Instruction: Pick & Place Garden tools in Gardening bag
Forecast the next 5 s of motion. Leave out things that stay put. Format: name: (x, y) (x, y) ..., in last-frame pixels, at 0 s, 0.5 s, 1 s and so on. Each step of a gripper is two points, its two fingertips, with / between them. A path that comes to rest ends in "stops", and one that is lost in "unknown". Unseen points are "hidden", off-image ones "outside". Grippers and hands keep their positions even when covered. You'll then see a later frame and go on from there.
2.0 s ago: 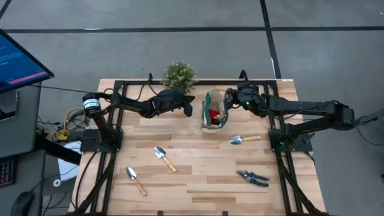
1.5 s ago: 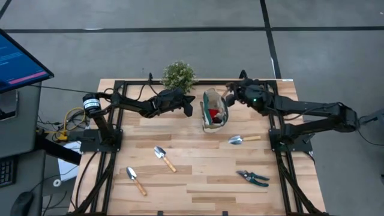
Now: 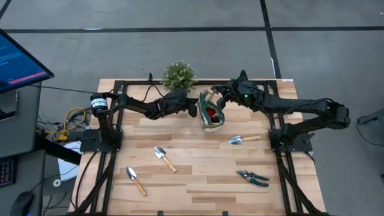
robot's left gripper: (199, 100)/(199, 100) (199, 99)/(199, 99) (199, 99)/(199, 99) (198, 99)/(198, 99) (198, 99)/(198, 99) (191, 96)/(192, 97) (172, 116)/(173, 118) (155, 166)/(159, 165) (140, 188)/(143, 188) (158, 187)/(160, 187) (148, 176)/(148, 176)
robot's right gripper: (216, 87)/(216, 87) (220, 79)/(220, 79) (214, 82)/(214, 82) (212, 86)/(212, 86) (211, 88)/(211, 88) (216, 84)/(220, 80) (227, 79)/(232, 74) (223, 88)/(228, 83) (223, 91)/(227, 86) stops

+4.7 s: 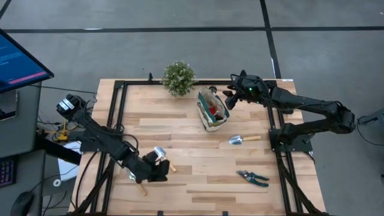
narrow trowel with wooden handle: (136, 181) (136, 181) hidden hidden hidden hidden hidden (143, 176) (148, 166) (160, 145) (172, 109)
robot's left gripper: (163, 181)/(164, 181) (133, 170)/(133, 170) (130, 181)/(133, 181) (133, 177)/(141, 176) (129, 178)/(136, 178) (131, 182)/(138, 182) (135, 188)/(141, 188) (137, 184)/(140, 184) (145, 175)/(148, 175) (158, 151)/(160, 152) (176, 100)/(178, 101)
robot's right gripper: (223, 92)/(227, 87) (223, 92)/(227, 87) (223, 92)/(227, 88) (223, 92)/(227, 88) (224, 92)/(227, 89) (224, 92)/(227, 89) (224, 92)/(227, 89) (224, 92)/(227, 89) (223, 90)/(226, 87) (220, 90)/(223, 87) (215, 91)/(218, 88)

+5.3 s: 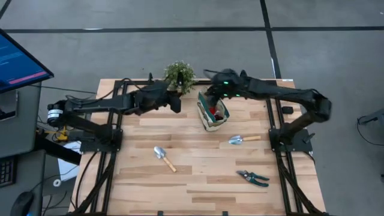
beige and green gardening bag: (212, 110) (212, 110) (212, 110) (213, 111) (213, 112) (213, 112) (213, 113) (214, 113) (215, 114) (215, 115) (214, 118)
narrow trowel with wooden handle: (179, 87) (176, 84) (176, 84) (178, 85) (182, 86) (185, 88) (185, 91) (188, 93) (191, 95) stops
robot's left gripper: (177, 91)/(179, 92) (173, 86)/(175, 88) (173, 86)/(175, 88) (173, 86)/(175, 87) (181, 89)/(183, 90) (179, 83)/(181, 84) (185, 92)/(186, 92) (190, 91)/(191, 92) (194, 94)/(195, 96) stops
robot's right gripper: (204, 94)/(207, 90) (198, 98)/(202, 94) (201, 97)/(205, 93) (201, 101)/(203, 99) (204, 102)/(205, 102) (203, 103)/(203, 103) (202, 102)/(202, 102) (202, 103)/(202, 103) (202, 104)/(202, 104) (201, 105)/(201, 105) (200, 107)/(200, 107)

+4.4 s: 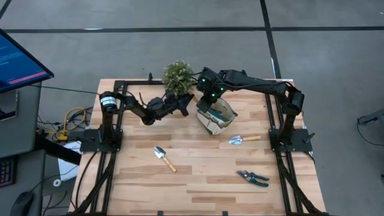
beige and green gardening bag: (215, 114) (214, 118) (212, 121) (205, 116) (204, 121) (202, 126) (197, 137) (196, 138) stops
narrow trowel with wooden handle: (191, 93) (193, 95) (194, 98) (181, 91) (177, 91) (176, 91) (171, 89) (167, 107) (164, 127) (170, 141) (183, 141)
robot's left gripper: (194, 93)/(195, 94) (195, 94)/(196, 96) (197, 99)/(197, 100) (183, 90)/(184, 92) (177, 89)/(178, 91) (176, 90)/(177, 91) (170, 88)/(171, 90) (165, 100)/(165, 102) (165, 124)/(165, 126) (165, 139)/(166, 141) (185, 142)/(186, 145)
robot's right gripper: (201, 105)/(201, 105) (201, 106)/(201, 106) (199, 107)/(199, 107) (200, 102)/(200, 102) (199, 108)/(199, 108) (194, 116)/(194, 116) (191, 133)/(191, 133) (189, 141)/(192, 135) (189, 141)/(193, 130) (198, 145)/(203, 133) (201, 148)/(206, 136)

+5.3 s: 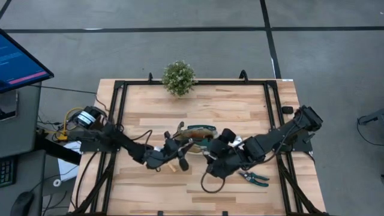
robot's left gripper: (192, 140)/(193, 142) (192, 143)/(194, 145) (193, 145)/(195, 148) (193, 145)/(196, 151) (190, 145)/(194, 154) (169, 144)/(172, 154) (162, 168)/(162, 173) (151, 161)/(154, 161) (155, 157)/(159, 157) (155, 157)/(164, 155) (159, 162)/(167, 159)
robot's right gripper: (204, 154)/(210, 143) (209, 158)/(215, 147) (209, 158)/(215, 147) (209, 158)/(215, 147) (209, 157)/(215, 146) (209, 157)/(215, 146) (209, 158)/(215, 147) (208, 155)/(215, 145) (212, 149)/(219, 139) stops

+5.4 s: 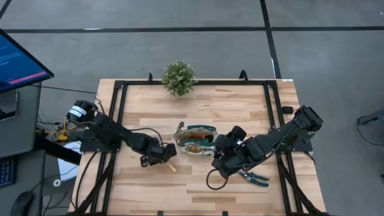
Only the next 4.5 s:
wide trowel with wooden handle: (164, 158) (161, 156) (158, 155) (155, 150) (154, 144) (153, 138) (147, 135) (142, 132) (142, 137) (151, 130)
robot's left gripper: (162, 161)/(169, 158) (156, 154)/(161, 153) (155, 153)/(157, 153) (157, 147)/(158, 147) (151, 141)/(153, 141) (156, 133)/(157, 133) (154, 128)/(153, 128) (135, 123)/(132, 123) (137, 129)/(134, 129) (146, 124)/(143, 124)
robot's right gripper: (214, 148)/(221, 138) (215, 148)/(222, 138) (215, 148)/(222, 138) (215, 148)/(222, 137) (214, 142)/(221, 132) (215, 127)/(223, 117) (205, 113)/(213, 104) (193, 109)/(199, 99) (173, 104)/(172, 93) (168, 119)/(163, 109)

